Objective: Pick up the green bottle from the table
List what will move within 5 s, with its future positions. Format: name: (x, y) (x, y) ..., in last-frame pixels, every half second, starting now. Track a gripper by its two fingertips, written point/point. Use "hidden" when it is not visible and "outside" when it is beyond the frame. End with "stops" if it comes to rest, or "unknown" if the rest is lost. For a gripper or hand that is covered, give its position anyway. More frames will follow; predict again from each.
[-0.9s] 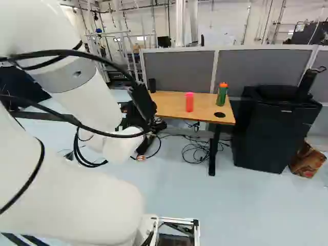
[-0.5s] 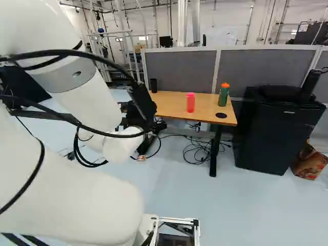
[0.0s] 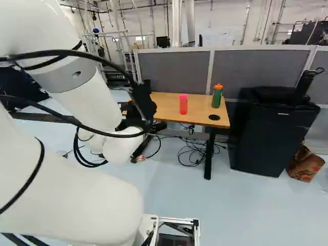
green bottle with orange cap: (217, 96) (200, 96) (186, 97) (175, 99) (169, 102) (165, 106) (161, 110) (159, 112) stops
black robot gripper: (142, 121)/(165, 121) (142, 121)/(165, 121) (142, 121)/(165, 121) (142, 121)/(165, 121) (142, 121)/(165, 121) (143, 120)/(165, 120) (144, 119)/(166, 119) (146, 116)/(166, 116) (149, 113)/(167, 113) (151, 113)/(167, 113) (152, 112)/(166, 112)

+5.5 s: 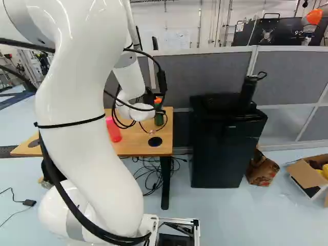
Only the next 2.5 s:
green bottle with orange cap: (159, 112) (154, 110) (149, 109) (147, 110) (148, 113) (150, 118)
black robot gripper: (153, 111)/(164, 111) (149, 109)/(160, 109) (143, 109)/(155, 109) (141, 109)/(153, 109) (141, 112)/(154, 112) (143, 117)/(157, 117)

